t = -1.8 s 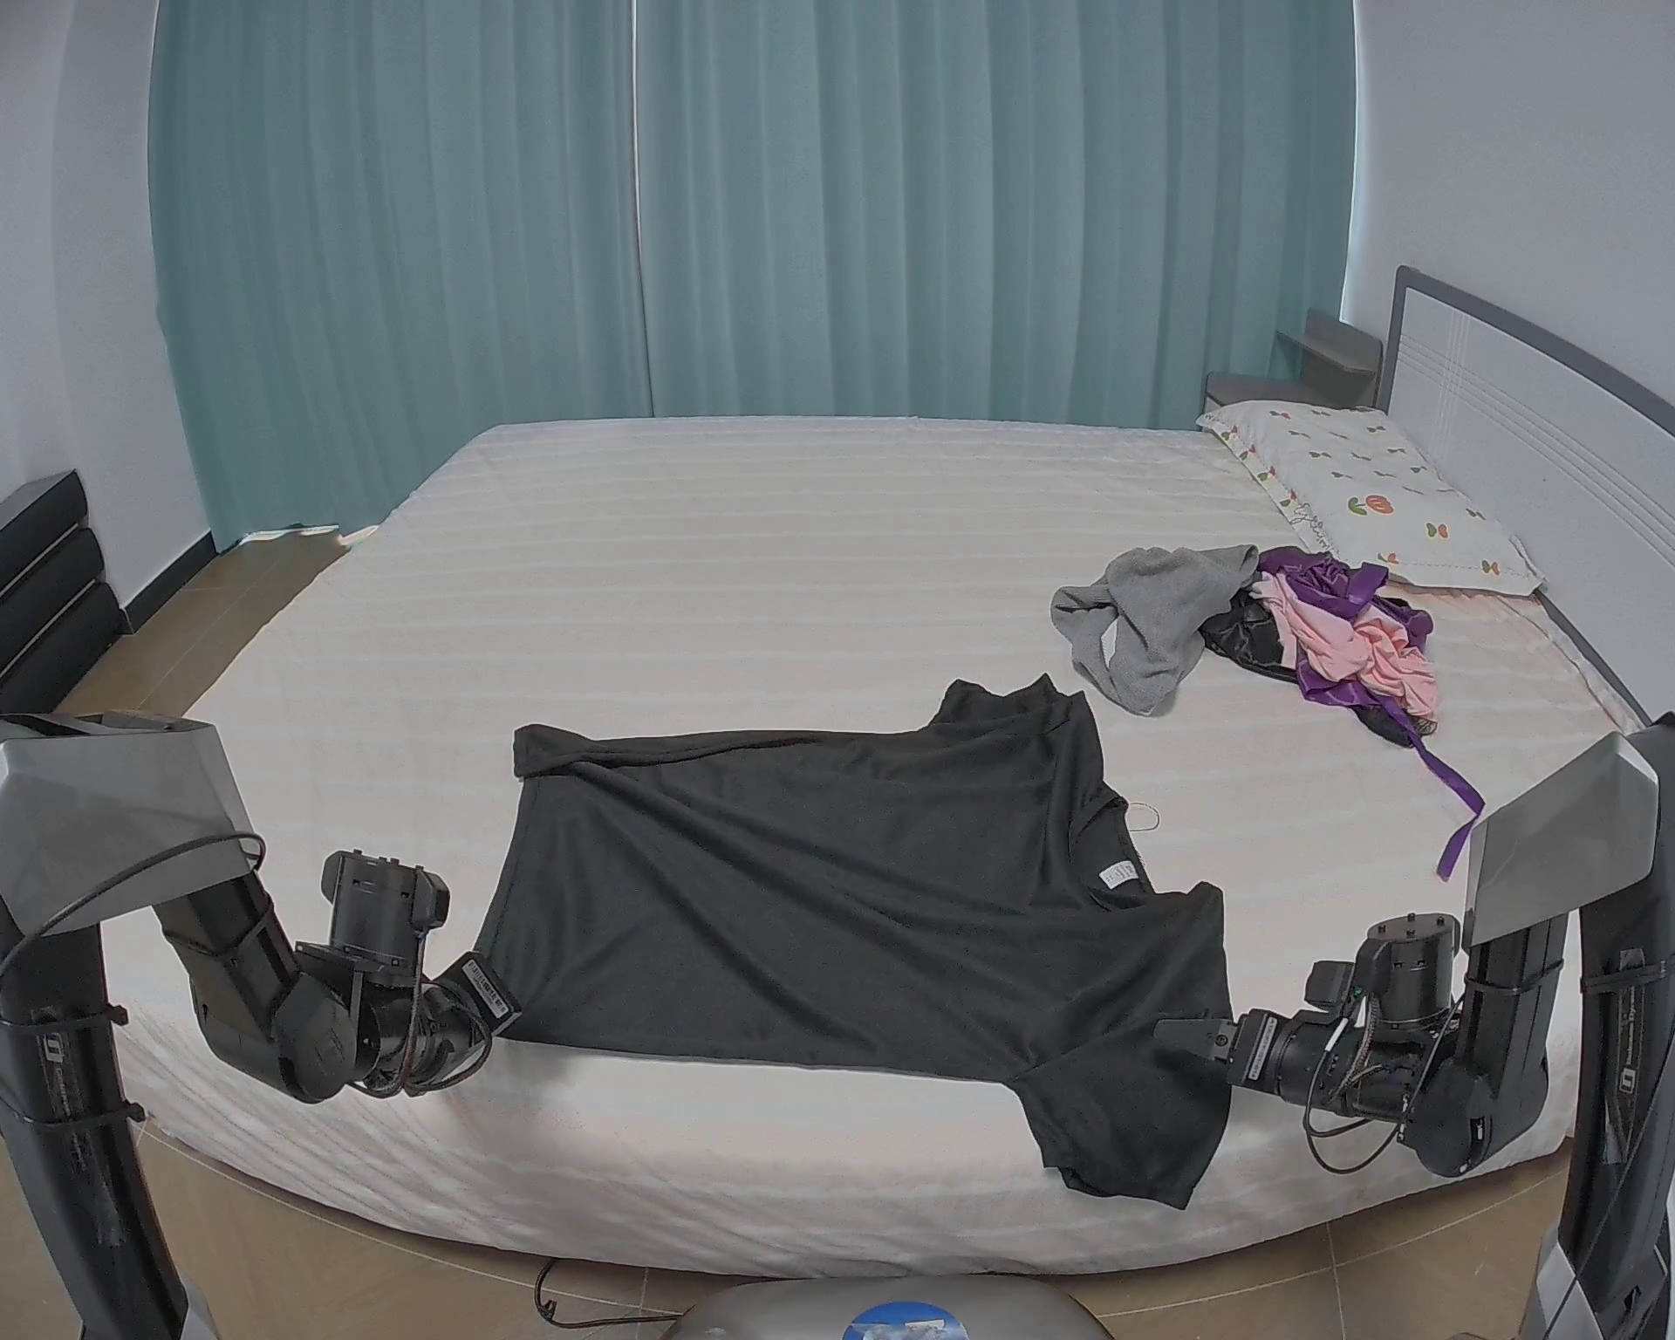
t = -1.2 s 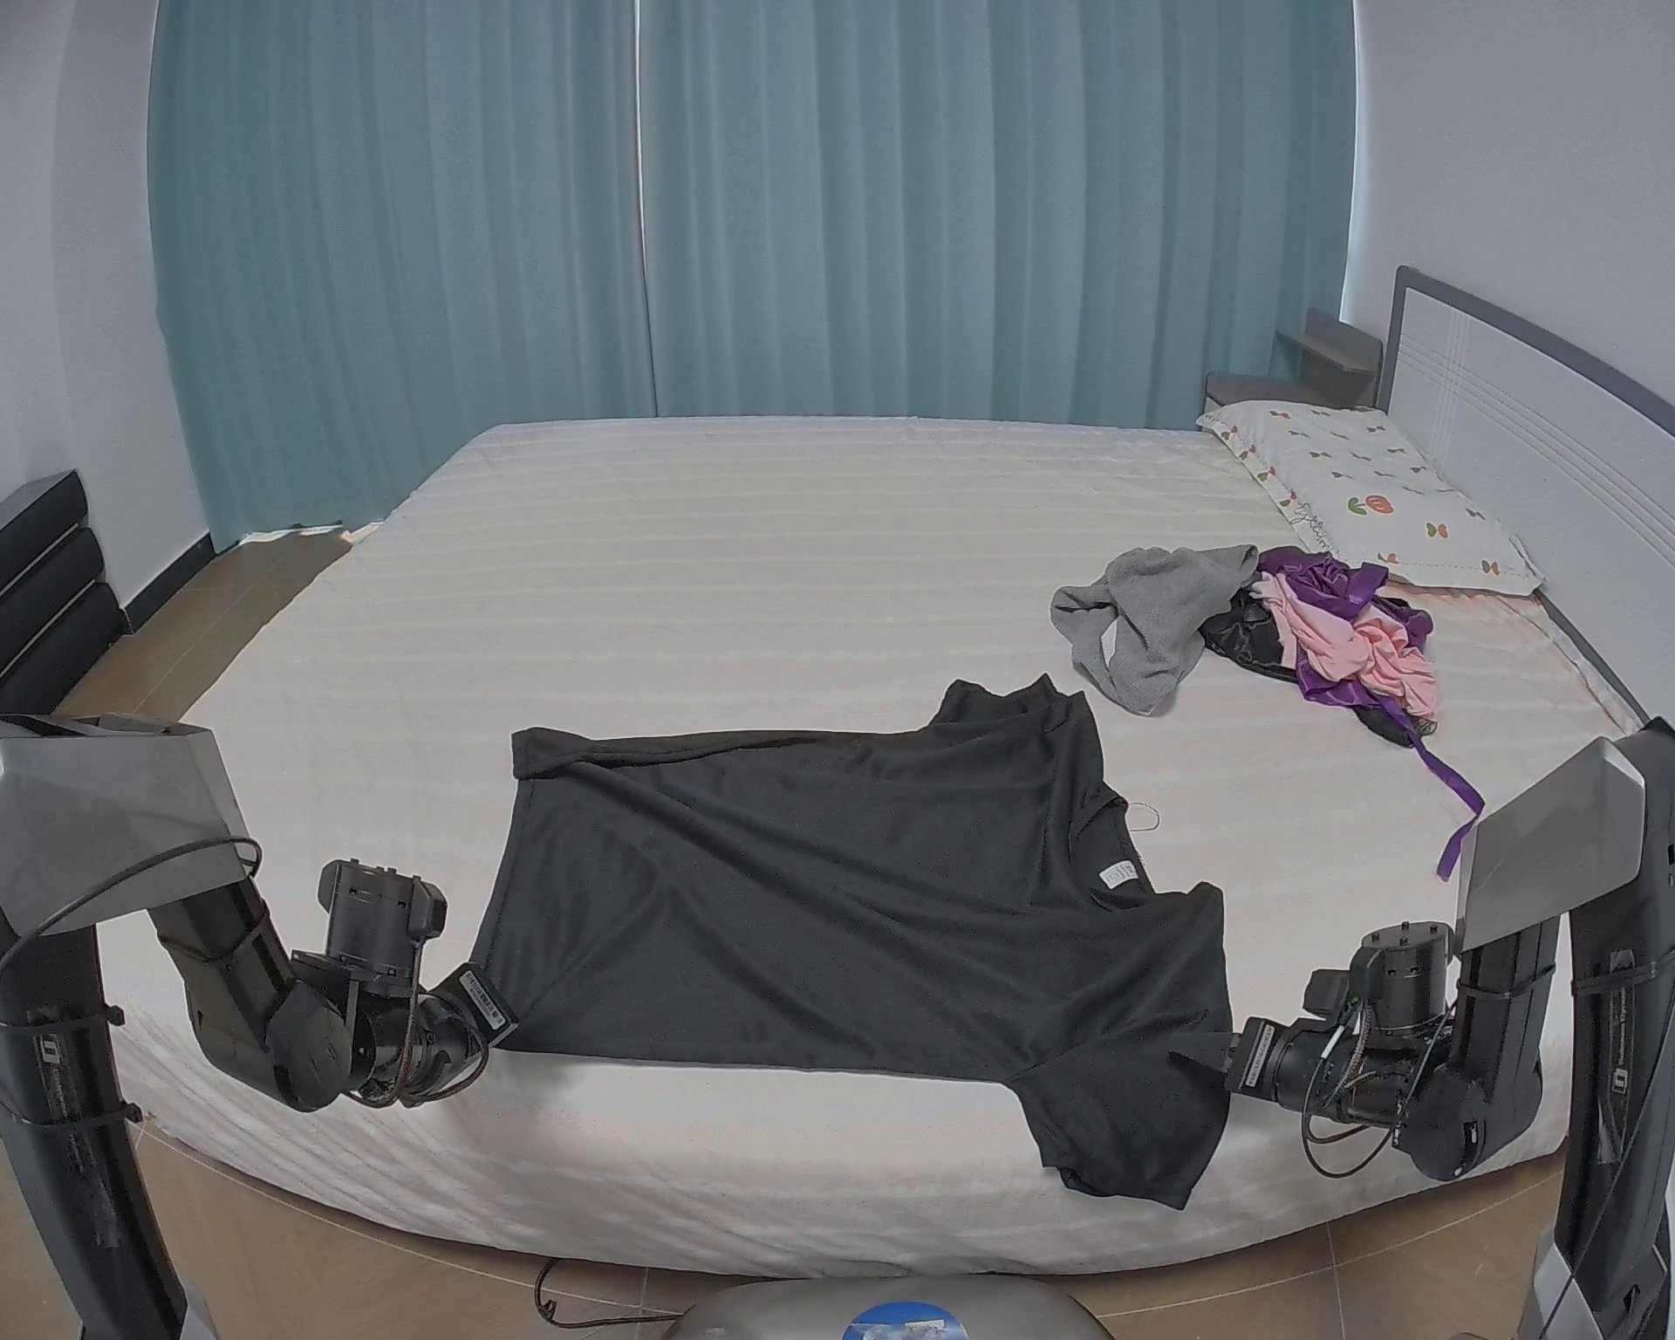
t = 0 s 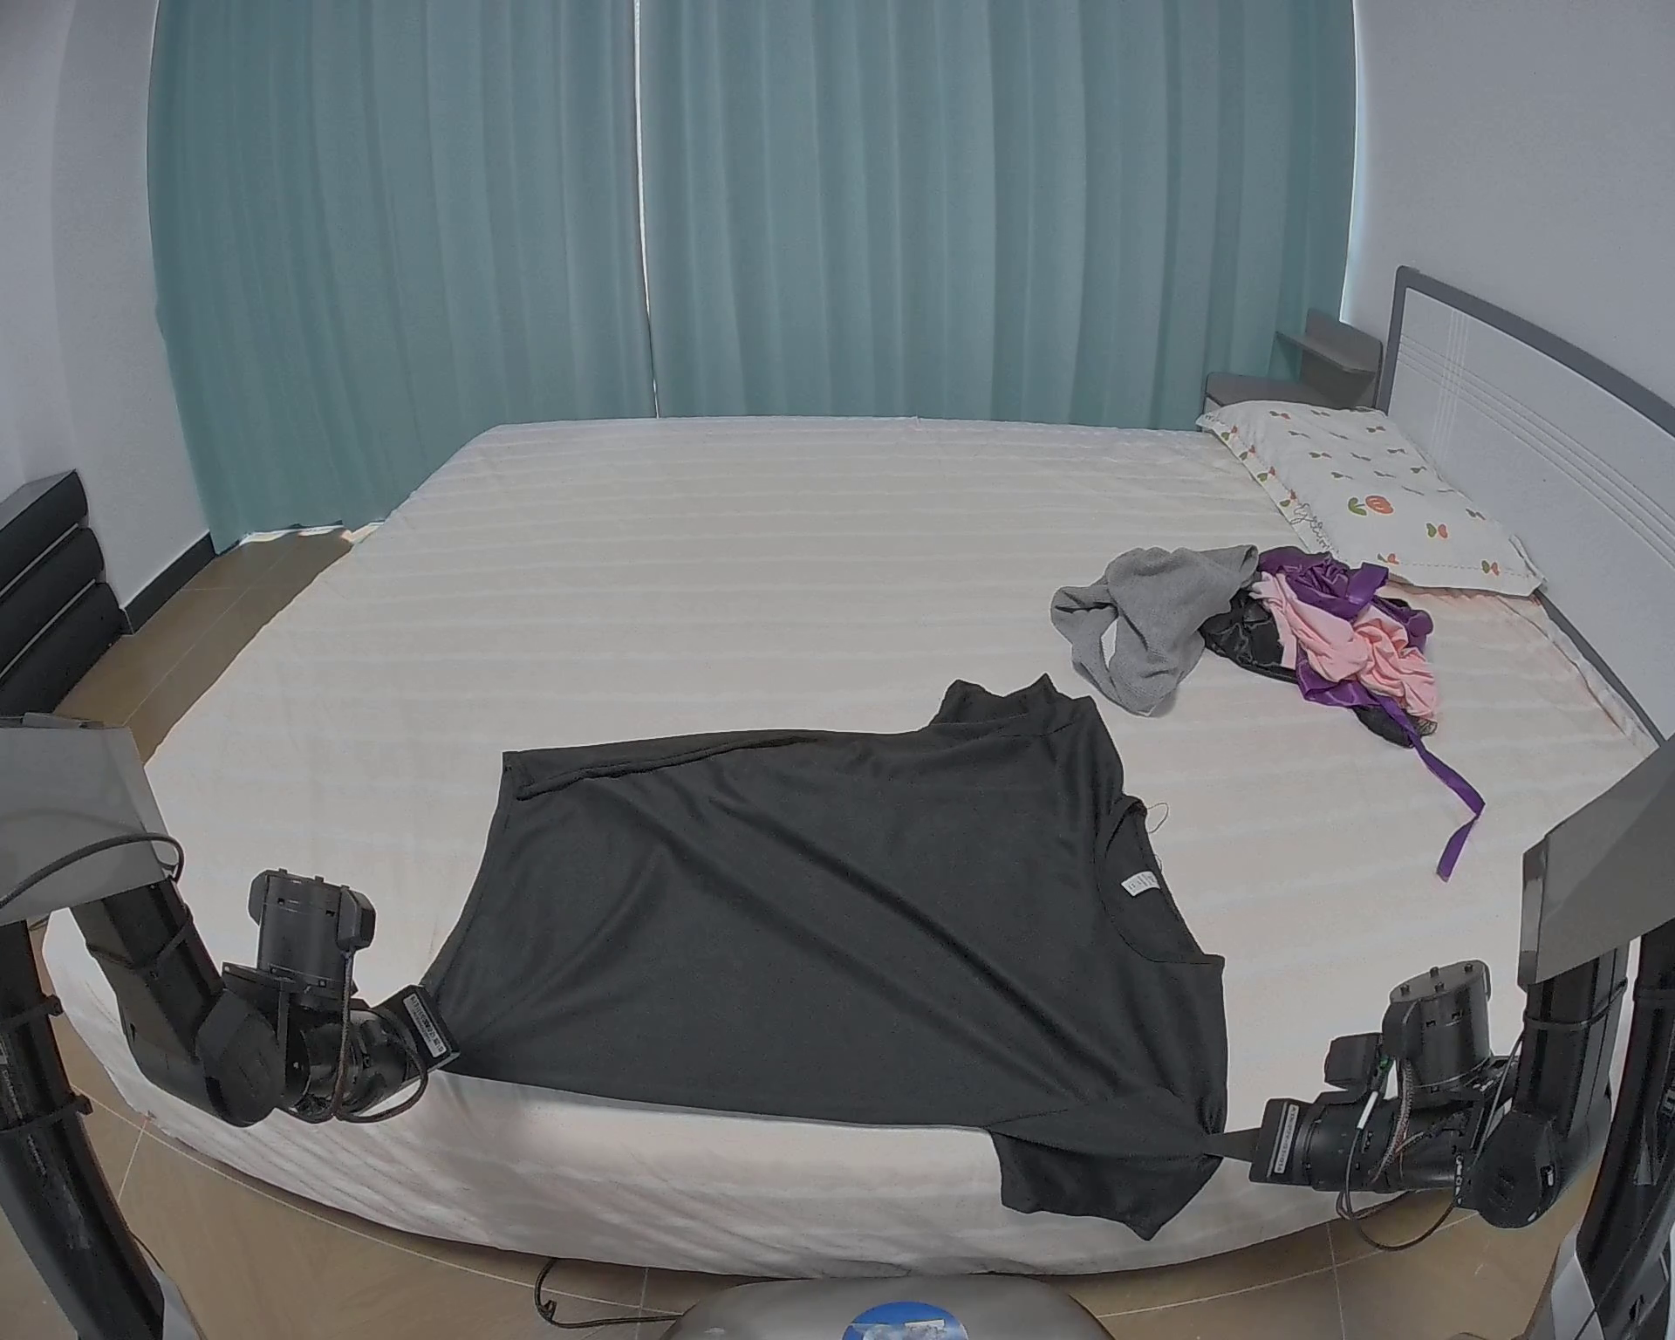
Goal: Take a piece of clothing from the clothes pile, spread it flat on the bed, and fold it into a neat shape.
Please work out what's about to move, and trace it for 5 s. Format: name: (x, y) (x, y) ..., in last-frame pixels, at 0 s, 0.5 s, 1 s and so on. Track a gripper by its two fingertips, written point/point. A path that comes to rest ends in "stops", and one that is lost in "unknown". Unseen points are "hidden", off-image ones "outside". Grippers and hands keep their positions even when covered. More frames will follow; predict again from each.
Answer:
black T-shirt: (858, 937) (856, 939) (853, 941) (849, 941) (883, 938) (914, 943) (919, 947) (919, 953) (921, 979) (921, 1015) (945, 1015)
robot's left gripper: (428, 1056)/(434, 1052) (431, 1073)/(437, 1069) (390, 1090)/(481, 1036) (375, 1051)/(463, 989) (371, 1044)/(457, 979) (378, 1041)/(462, 974) (380, 1039)/(463, 971) stops
robot's right gripper: (1209, 1148)/(1214, 1149) (1204, 1151)/(1209, 1152) (1185, 1103)/(1261, 1123) (1216, 1034)/(1283, 1068) (1220, 986)/(1284, 1024) stops

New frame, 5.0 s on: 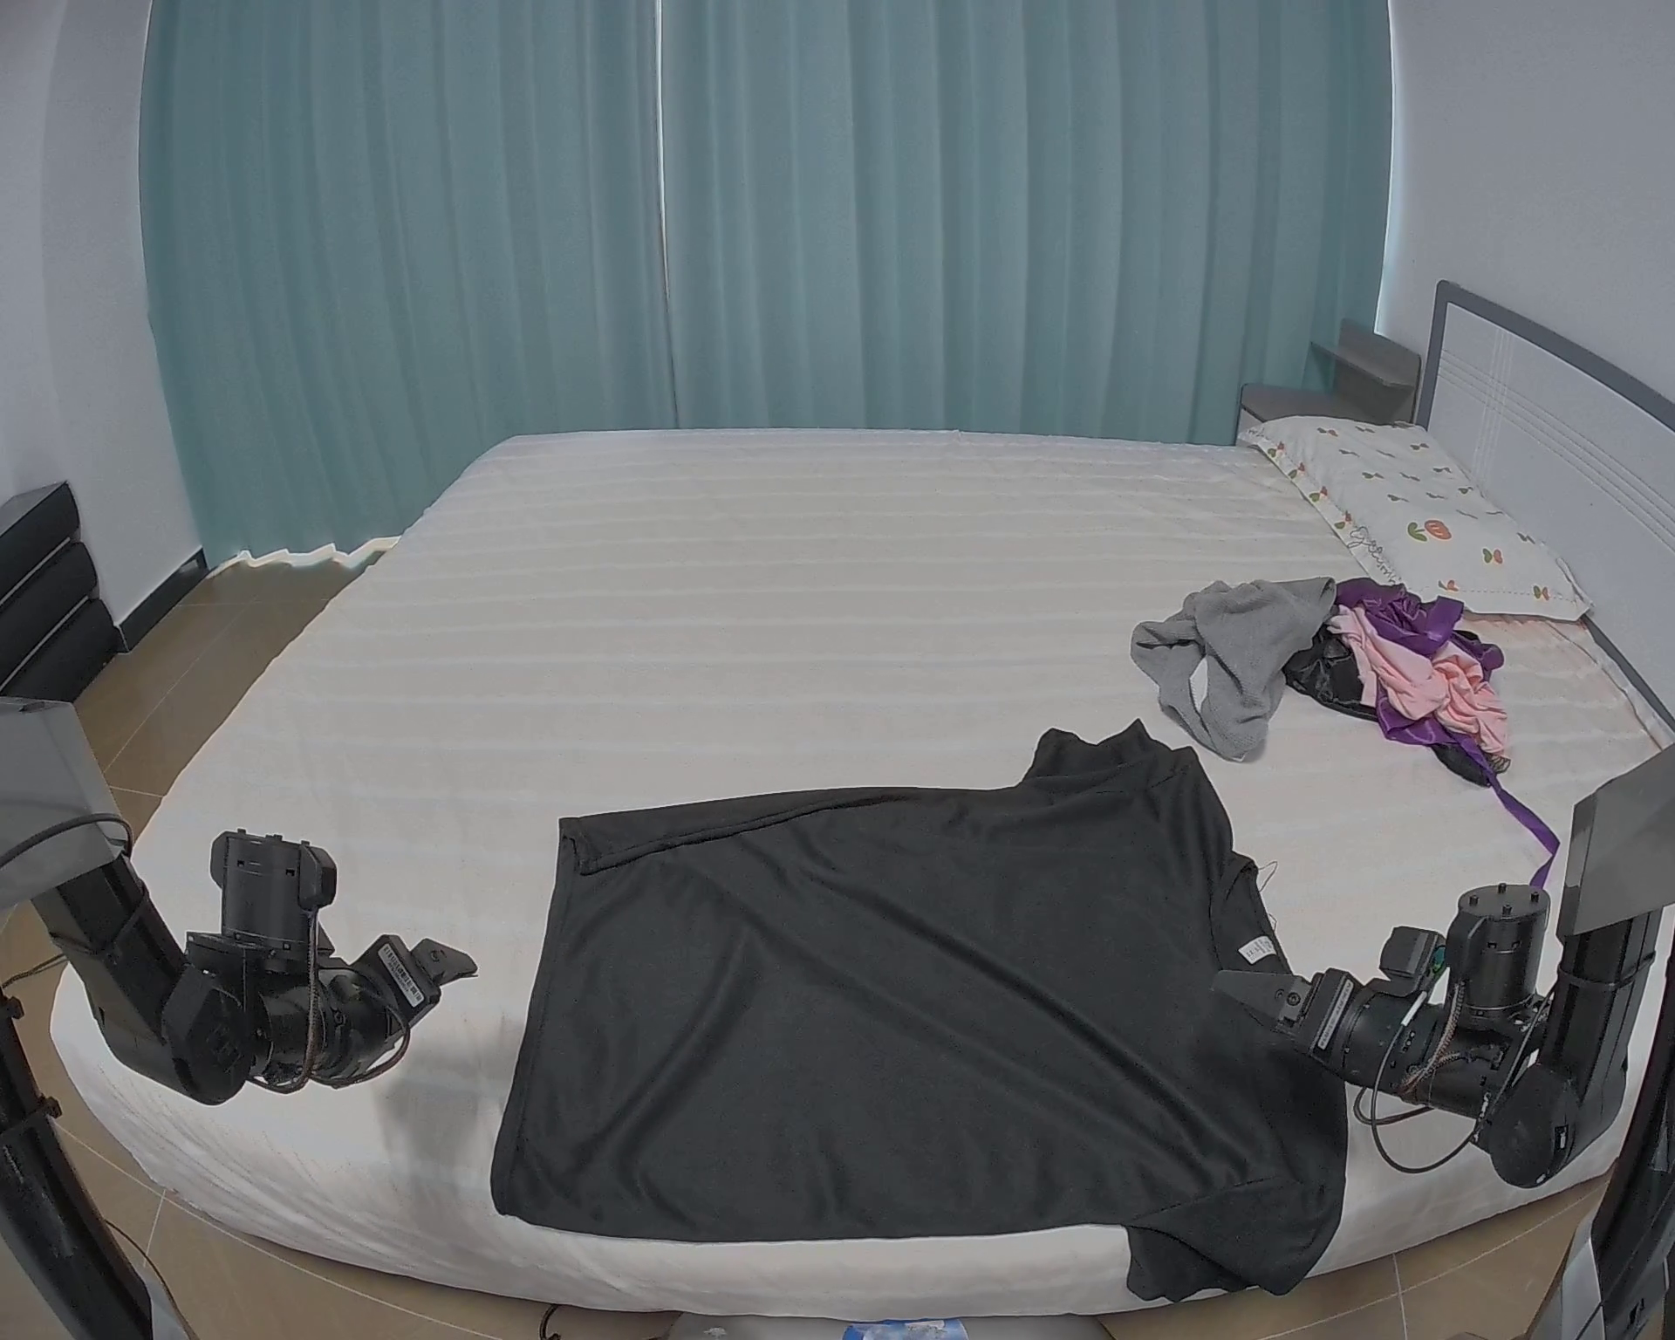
robot's left gripper: (392, 1044)/(472, 972) (467, 946)/(547, 869) (578, 891)/(658, 823) (615, 881)/(695, 820) (569, 757)/(630, 681) (545, 800)/(608, 730) (575, 812)/(623, 762) (591, 773)/(595, 769) (572, 752)/(576, 748) stops
robot's right gripper: (1220, 985)/(1283, 1026) (1215, 993)/(1278, 1034) (1211, 1001)/(1275, 1042) (1206, 1011)/(1271, 1051) (1205, 1009)/(1270, 1049) (1205, 1007)/(1270, 1048) (1205, 998)/(1269, 1039) (1197, 905)/(1260, 948) (1182, 759)/(1246, 811) (1160, 740)/(1226, 785) (1157, 741)/(1220, 784)

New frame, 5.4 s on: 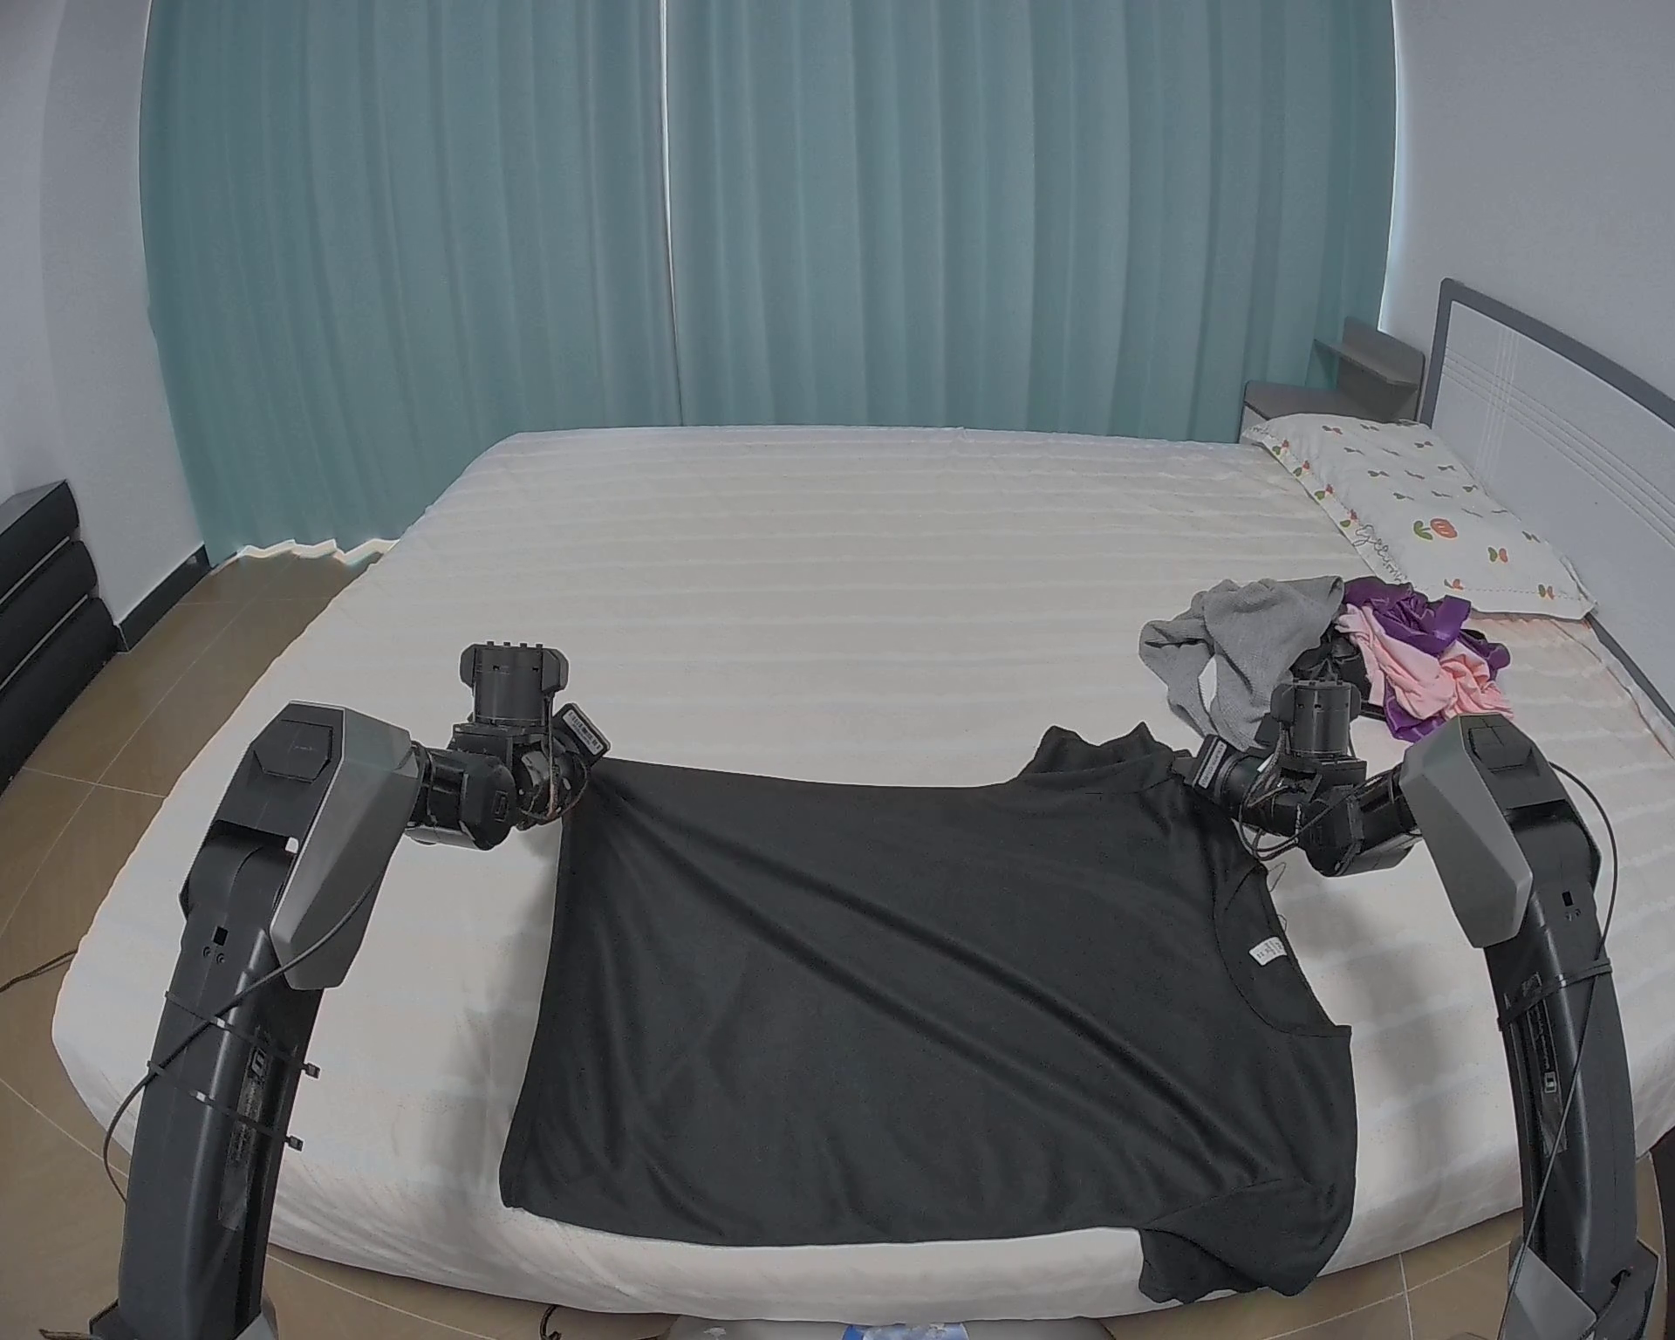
black T-shirt: (947, 1010) (947, 981) (948, 963) (950, 989) (950, 995) (950, 995) (950, 995) (949, 970) (947, 932) (916, 927) (892, 931)
robot's left gripper: (566, 761)/(570, 757) (565, 751)/(569, 747) (568, 729)/(571, 726) (574, 768)/(592, 751) (526, 793)/(594, 728) (490, 838)/(564, 766) (459, 994)/(541, 915) (466, 1074)/(551, 999) (468, 1090)/(551, 1013) (473, 1091)/(556, 1013) (470, 1108)/(555, 1034)
robot's right gripper: (1179, 772)/(1194, 782) (1211, 709)/(1214, 712) (1225, 658)/(1228, 660) (1198, 700)/(1225, 721) (1199, 701)/(1257, 752) (1240, 766)/(1298, 824) (1288, 906)/(1344, 966) (1299, 963)/(1350, 1018) (1302, 971)/(1352, 1026) (1293, 983)/(1345, 1037) (1282, 1001)/(1336, 1052)

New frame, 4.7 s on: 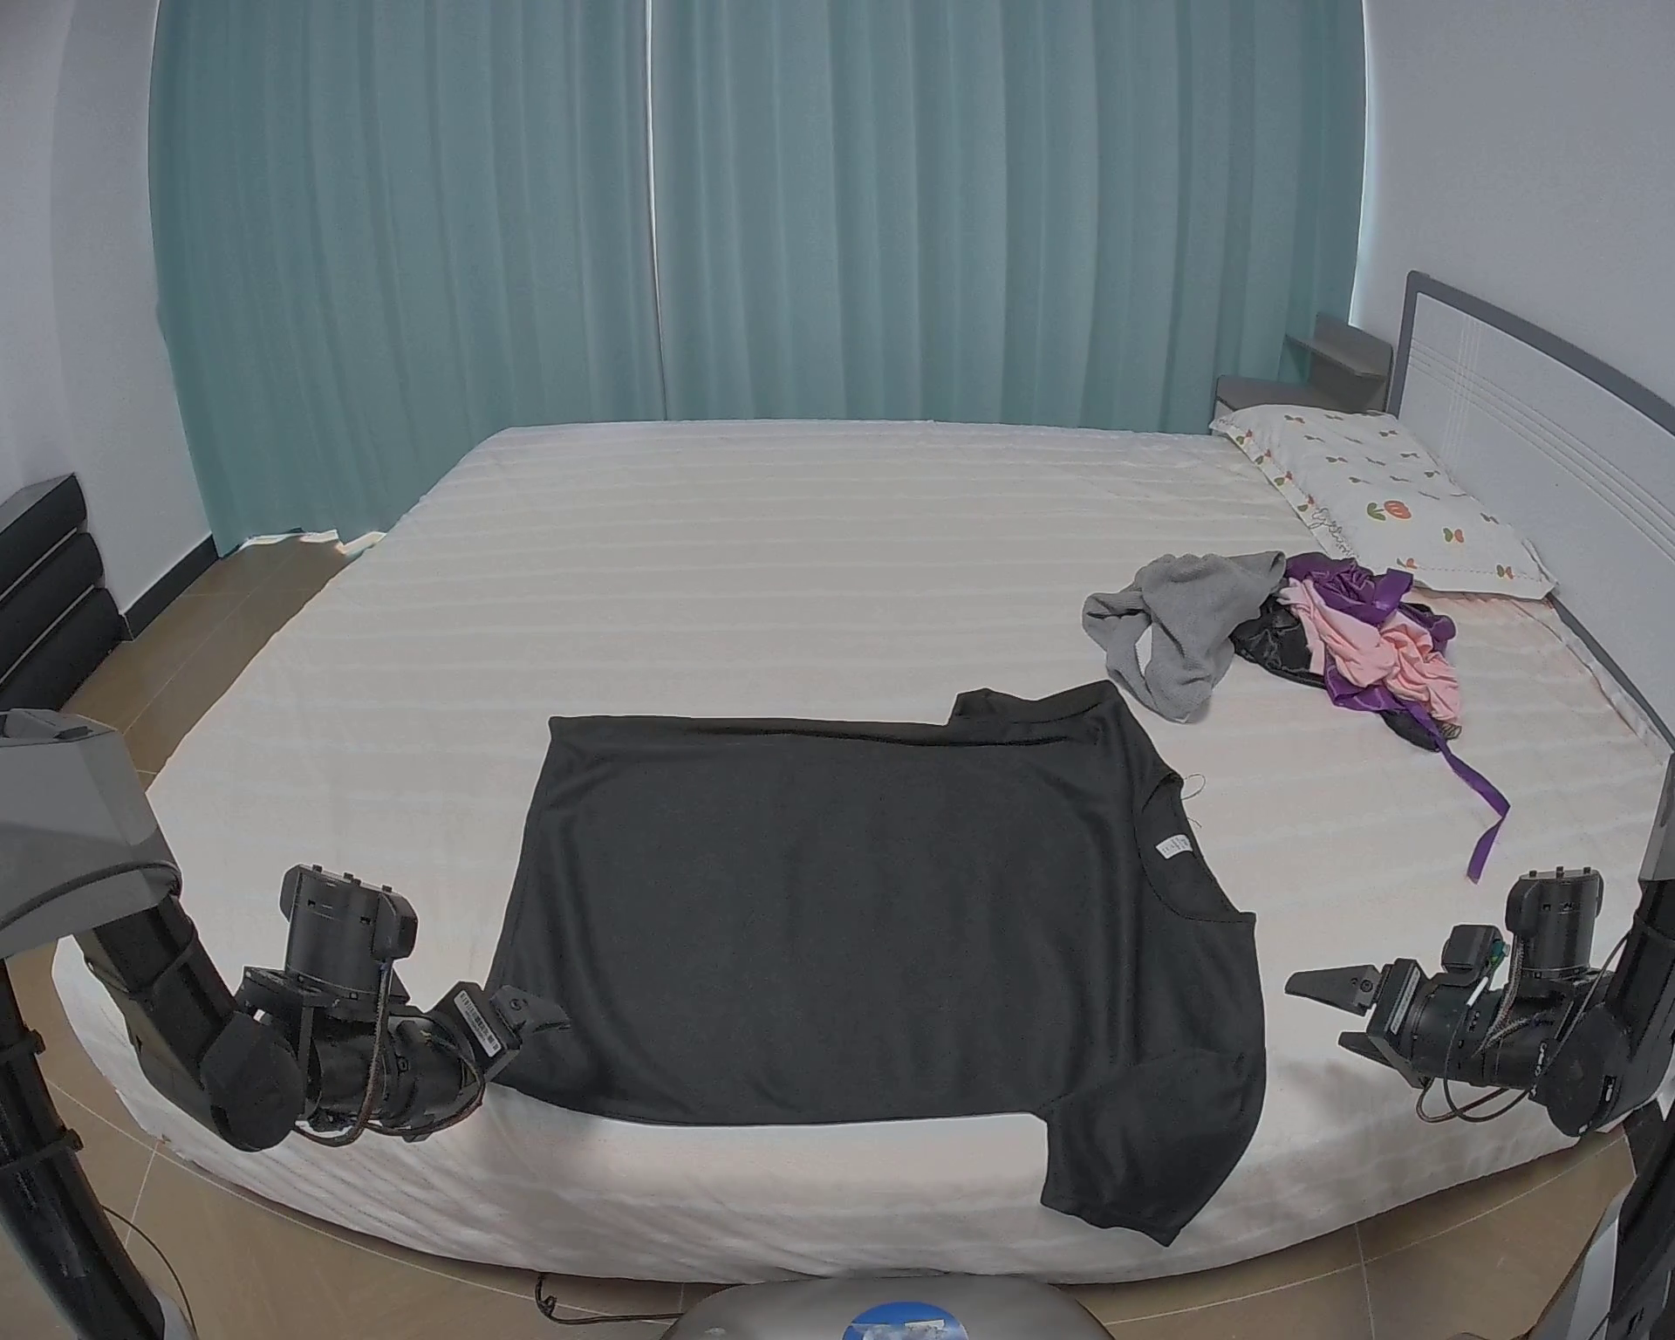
robot's left gripper: (474, 1097)/(558, 1021) (461, 1107)/(546, 1034) (478, 1066)/(487, 1058) (465, 1089)/(470, 1085) (464, 1091)/(468, 1088) (463, 1097)/(467, 1094) (456, 1115)/(462, 1112) (451, 1081)/(456, 1077) (456, 1028)/(460, 1024) stops
robot's right gripper: (1291, 987)/(1342, 1041) (1277, 1007)/(1332, 1057) (1259, 1020)/(1316, 1066) (1232, 1021)/(1295, 1060) (1219, 1027)/(1259, 1050) (1261, 1048)/(1265, 1051) (1279, 1047)/(1282, 1048) (1281, 1002)/(1285, 1004) (1247, 931)/(1251, 934) (1194, 909)/(1260, 947) (1225, 981)/(1283, 1020)

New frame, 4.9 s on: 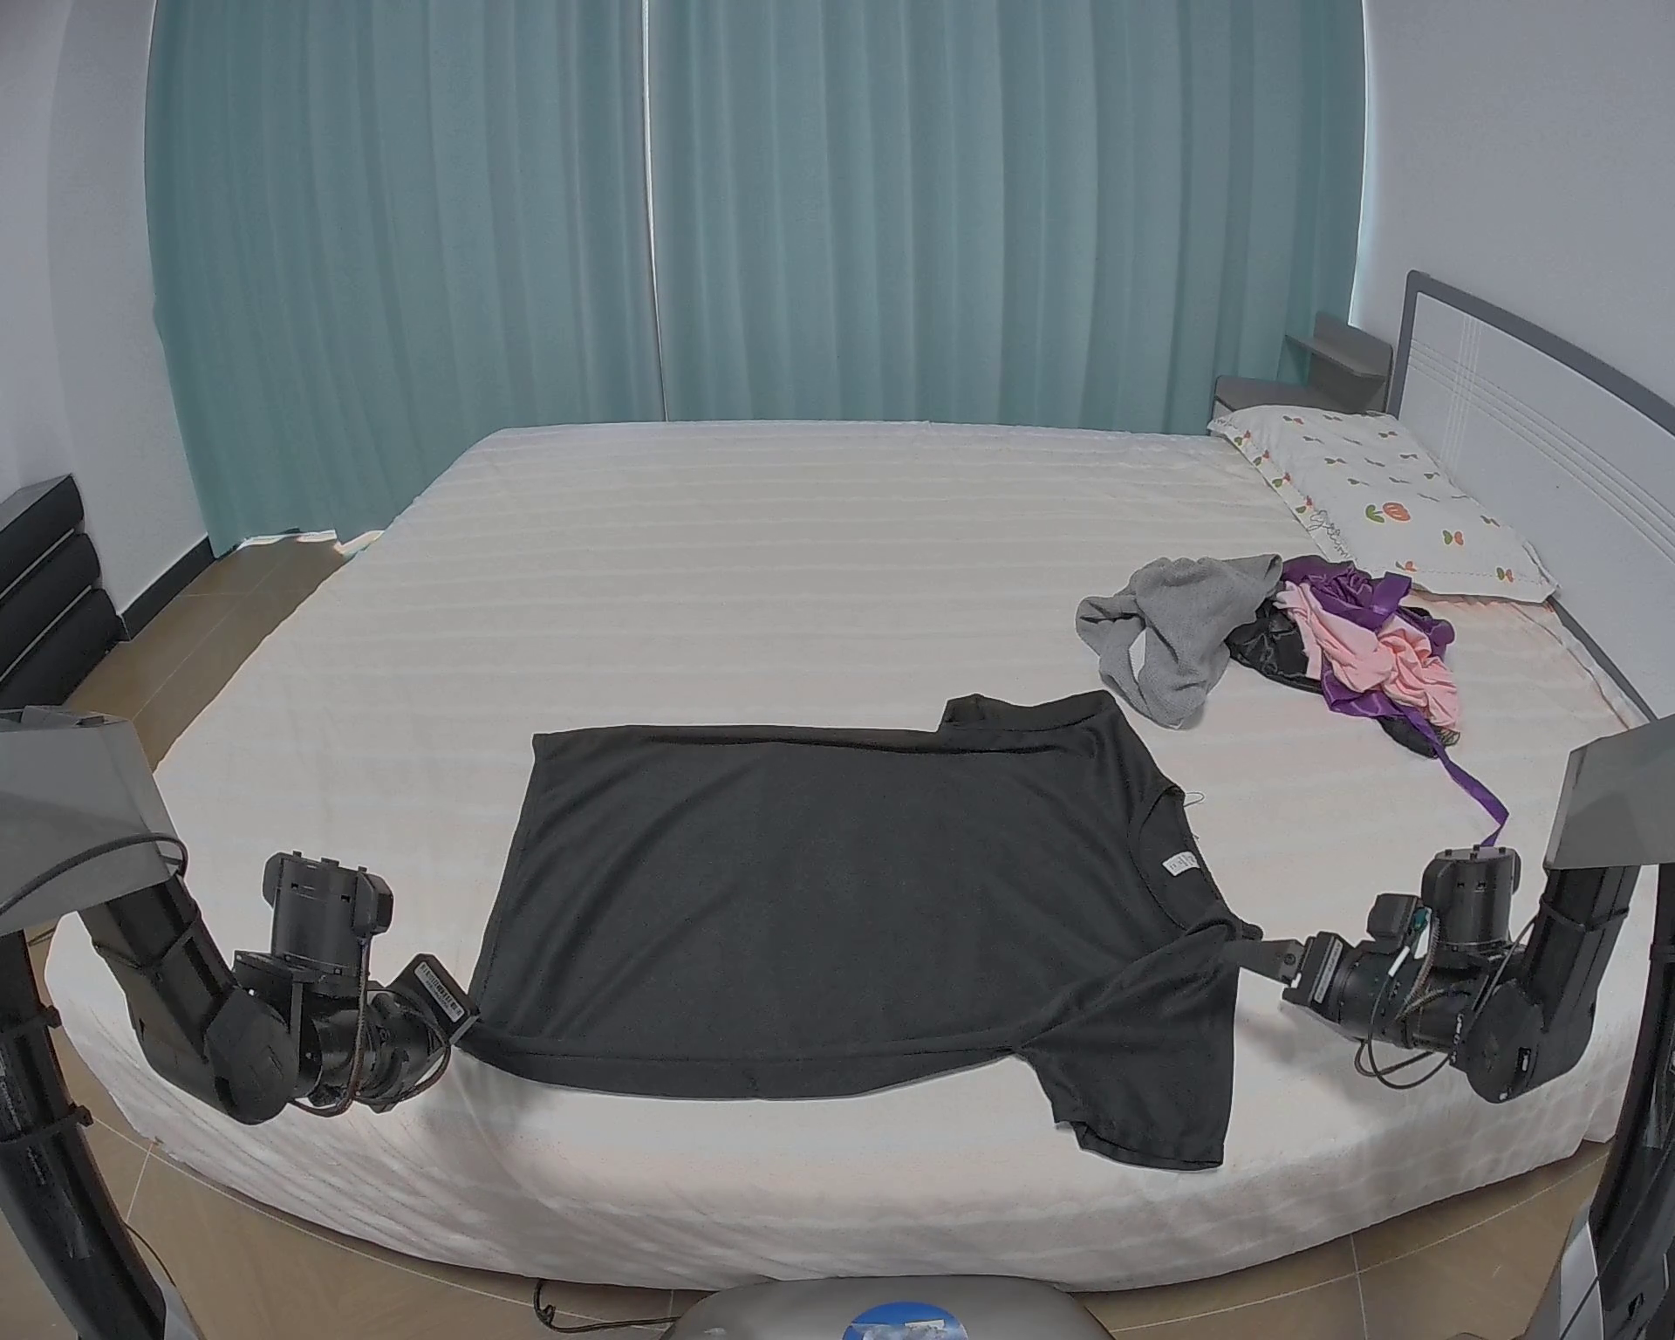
black T-shirt: (882, 911) (882, 911) (883, 912) (884, 913) (886, 917) (888, 927) (891, 936) (892, 955) (890, 986) (890, 1009) (890, 1036)
robot's left gripper: (458, 1032)/(462, 1028) (458, 1036)/(462, 1031) (458, 1035)/(462, 1031) (458, 1036)/(462, 1032) (454, 1045)/(458, 1041) (447, 1067)/(451, 1064) (441, 1097)/(447, 1094) (429, 1120)/(434, 1118) (420, 1162)/(426, 1161) (412, 1188)/(419, 1188) (408, 1223)/(414, 1224)
robot's right gripper: (1225, 955)/(1286, 995) (1194, 1033)/(1255, 1065) (1167, 1028)/(1233, 1057) (1206, 1045)/(1210, 1047) (1256, 1062)/(1260, 1064) (1284, 1100)/(1288, 1101) (1302, 1115)/(1305, 1116) (1310, 1141)/(1314, 1141) (1321, 1170)/(1325, 1169) (1331, 1189)/(1335, 1188) (1344, 1211)/(1349, 1210)

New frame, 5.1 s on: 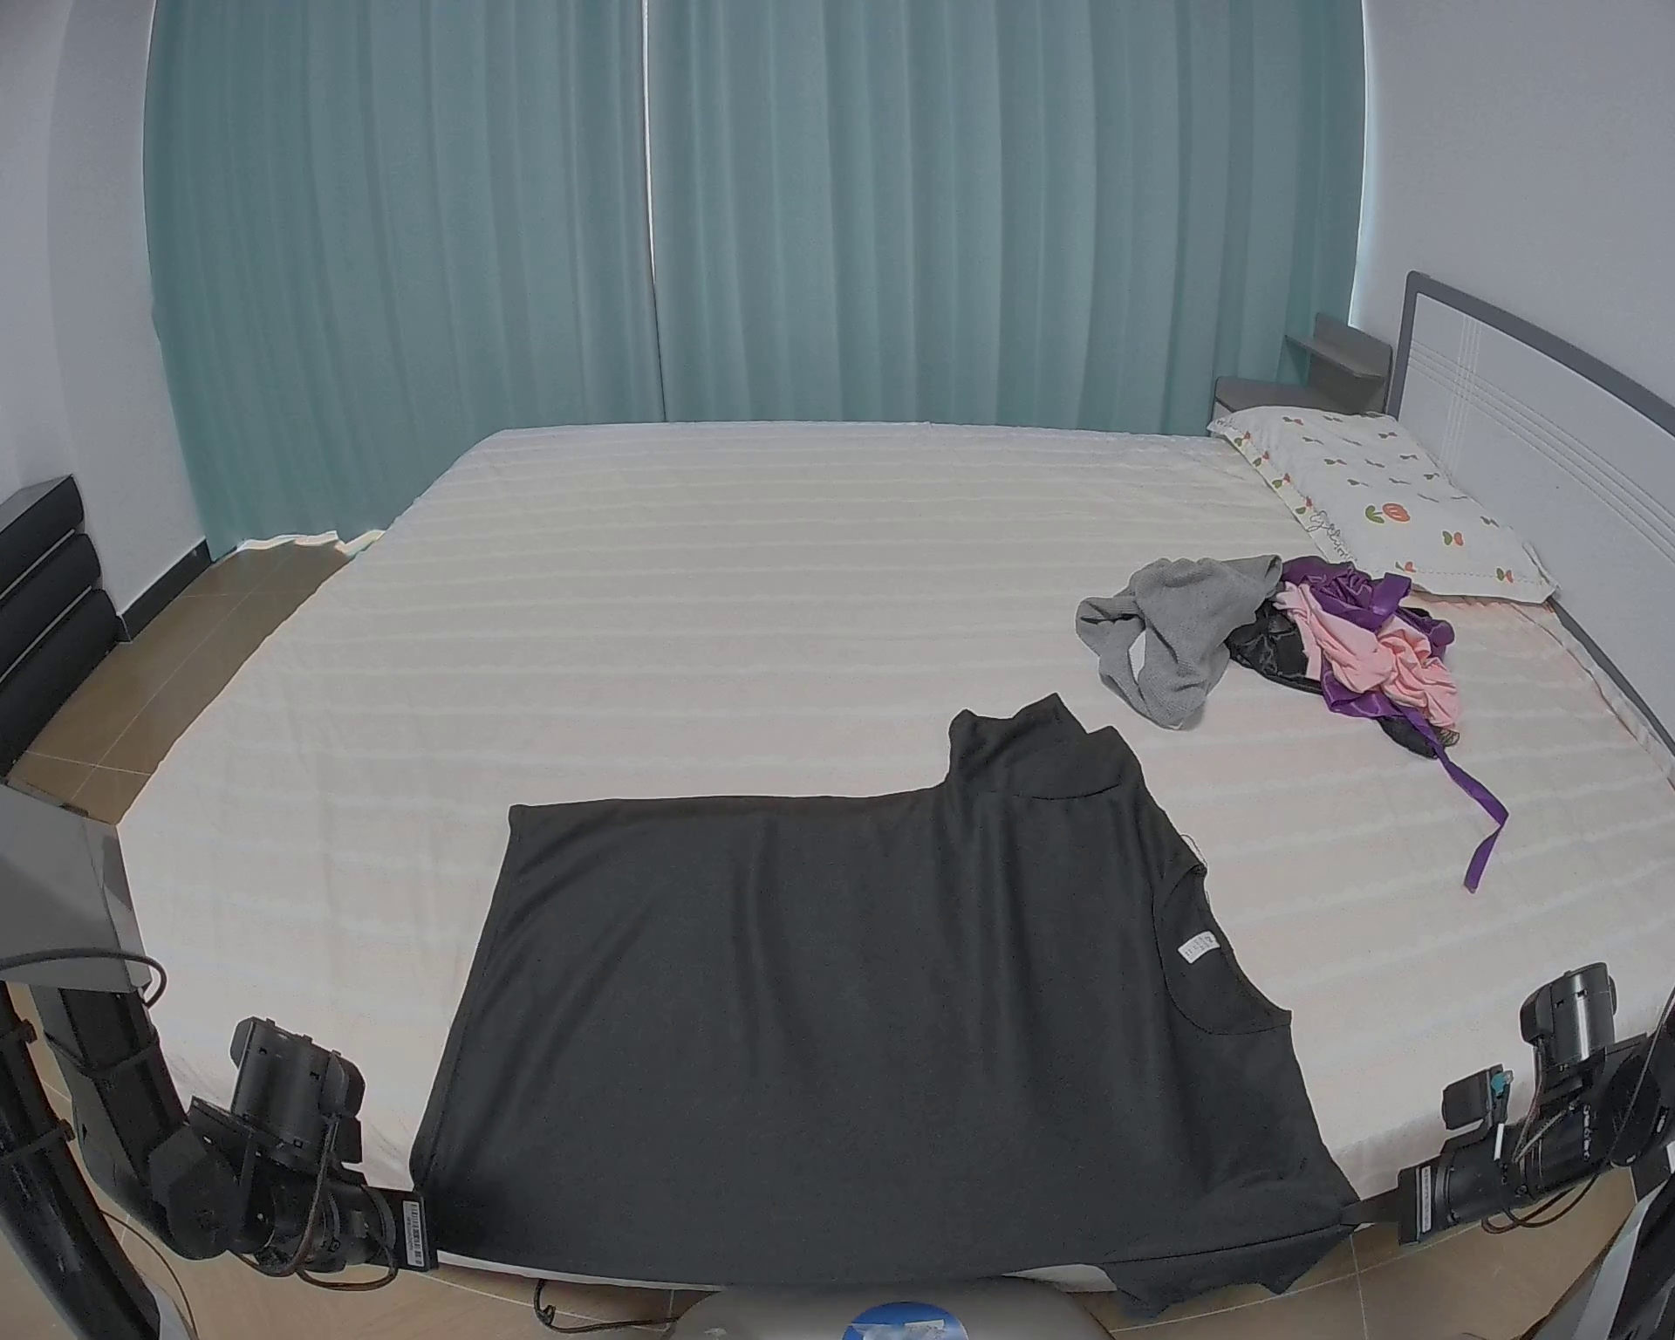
black T-shirt: (890, 1042) (889, 1032) (887, 1023) (885, 1010) (883, 997) (880, 988) (877, 987) (874, 987) (874, 987) (874, 992) (874, 1018)
robot's left gripper: (405, 1228)/(412, 1229) (390, 1248)/(396, 1249) (394, 1160)/(400, 1160) (401, 1058)/(407, 1057) (393, 1060)/(399, 1059) (418, 1042)/(424, 1040) (448, 1023)/(454, 1022) (450, 1036)/(479, 1027) (392, 1020)/(491, 975) (383, 1019)/(471, 953) (393, 1031)/(480, 965)
robot's right gripper: (1347, 1217)/(1351, 1216) (1362, 1234)/(1367, 1232) (1375, 1149)/(1380, 1147) (1353, 1079)/(1357, 1078) (1343, 1074)/(1347, 1073) (1319, 1047)/(1323, 1046) (1284, 1016)/(1288, 1015) (1233, 1016)/(1271, 1014) (1235, 985)/(1314, 1001) (1268, 965)/(1335, 999) (1258, 1005)/(1325, 1037)

